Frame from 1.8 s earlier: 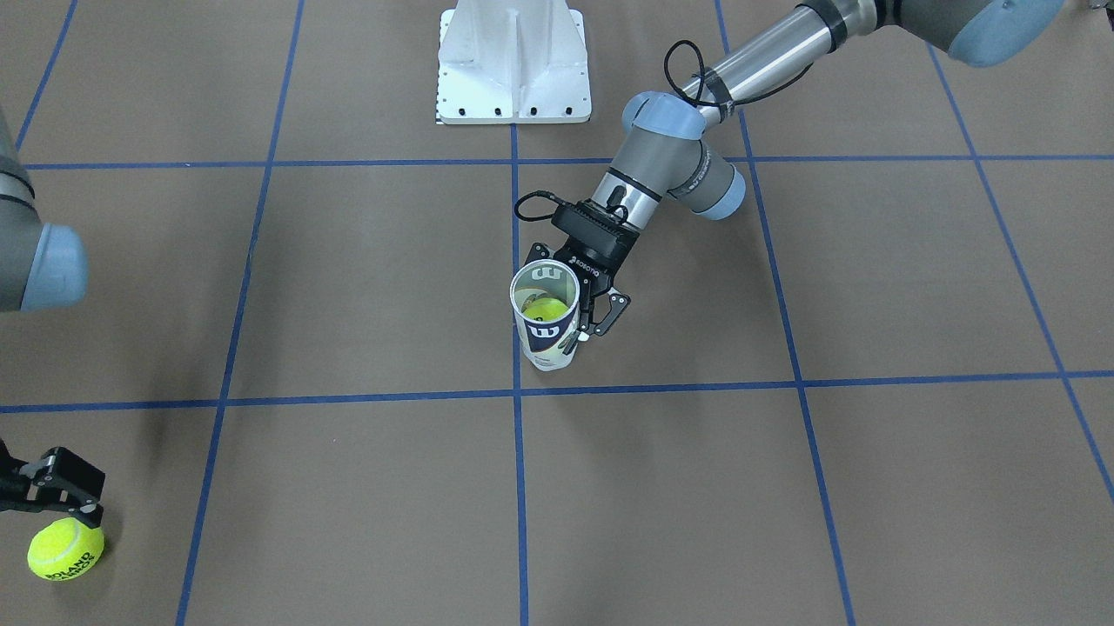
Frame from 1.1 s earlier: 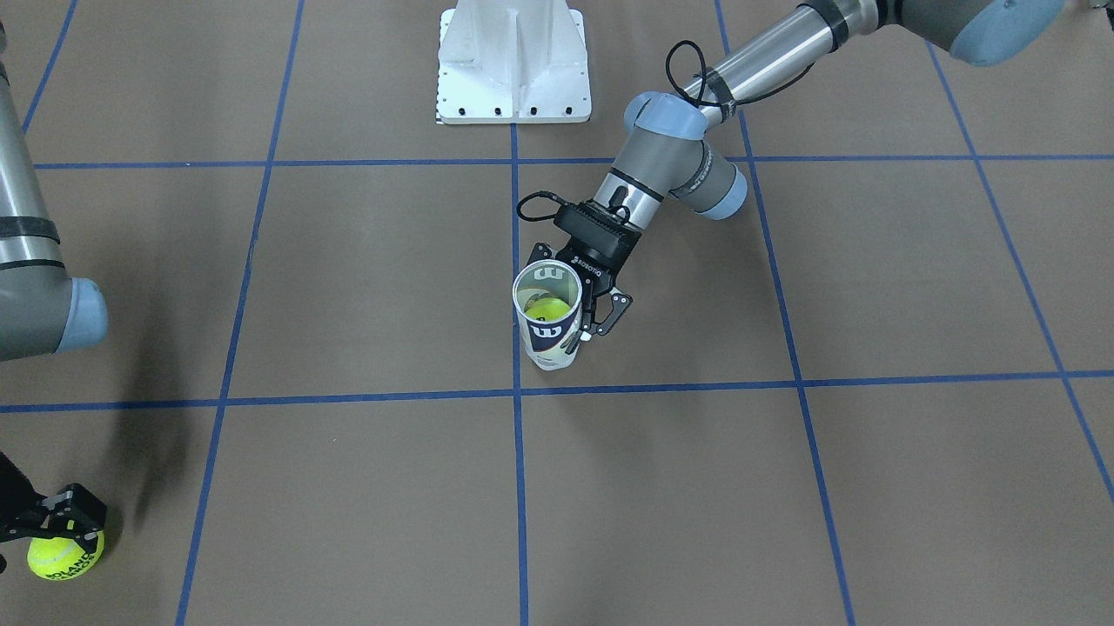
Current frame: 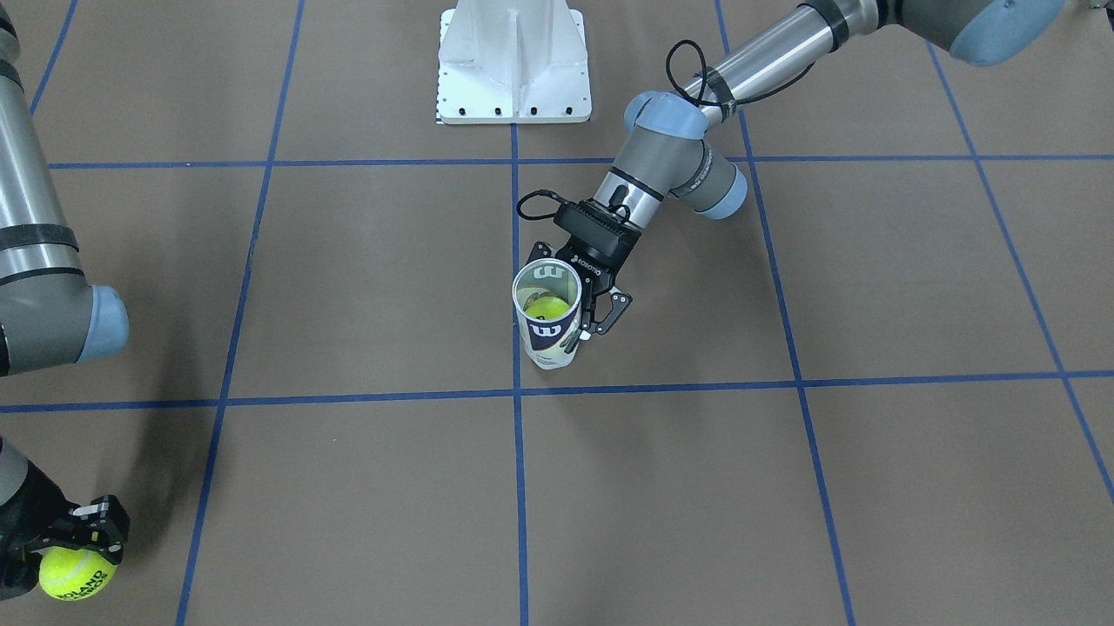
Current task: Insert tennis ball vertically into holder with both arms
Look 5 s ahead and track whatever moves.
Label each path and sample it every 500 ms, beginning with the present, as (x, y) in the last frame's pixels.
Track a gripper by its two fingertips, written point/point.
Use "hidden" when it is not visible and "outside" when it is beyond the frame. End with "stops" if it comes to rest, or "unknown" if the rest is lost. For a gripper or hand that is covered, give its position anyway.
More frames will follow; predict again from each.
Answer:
yellow tennis ball: (77, 569) (227, 477) (377, 385) (527, 293) (537, 288) (540, 288) (543, 287) (543, 289) (544, 293) (547, 303) (549, 312)
robot's right gripper: (113, 566)/(50, 582) (271, 523)/(212, 528) (509, 359)/(454, 363) (570, 294)/(515, 298) (582, 284)/(529, 288) (591, 273)/(516, 280) (590, 263)/(517, 271) (570, 273)/(536, 277) (551, 282)/(551, 282) (539, 287)/(539, 287) (535, 286)/(535, 286)

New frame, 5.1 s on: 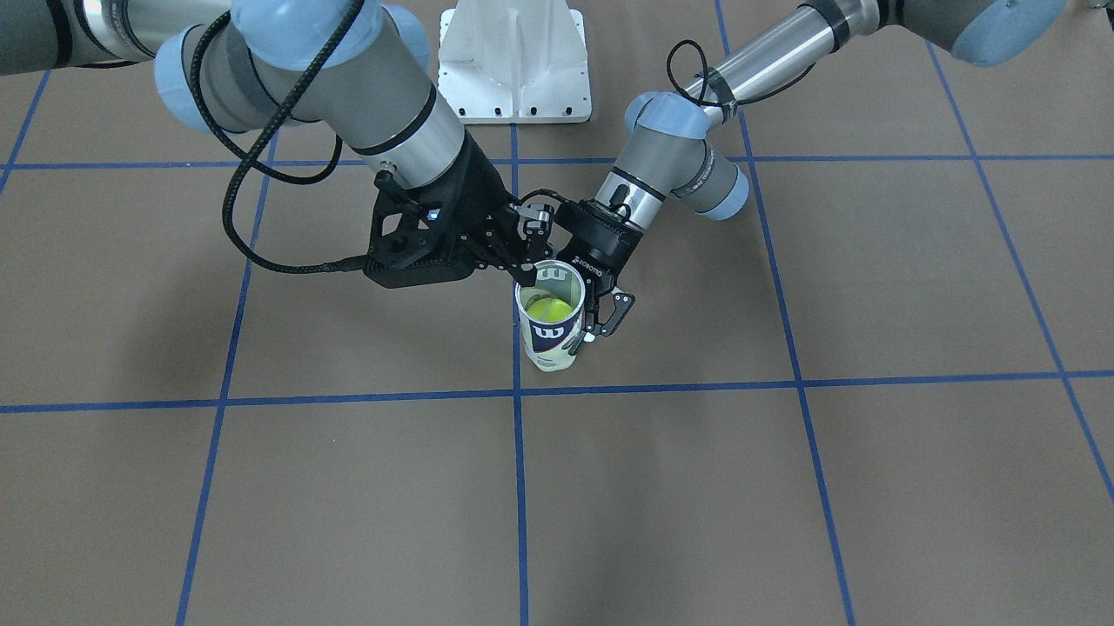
robot's left gripper: (568, 351)/(525, 322) (573, 351)/(524, 317) (577, 347)/(525, 310) (606, 330)/(555, 293) (624, 315)/(576, 280) (680, 246)/(635, 204) (855, 271)/(791, 237) (1074, 316)/(988, 303) outside outside outside
robot's right gripper: (533, 286)/(533, 286) (546, 282)/(510, 287) (555, 276)/(476, 287) (548, 276)/(468, 288) (534, 277)/(453, 288) (471, 291)/(392, 301) (255, 345)/(180, 355) (48, 359)/outside outside outside outside

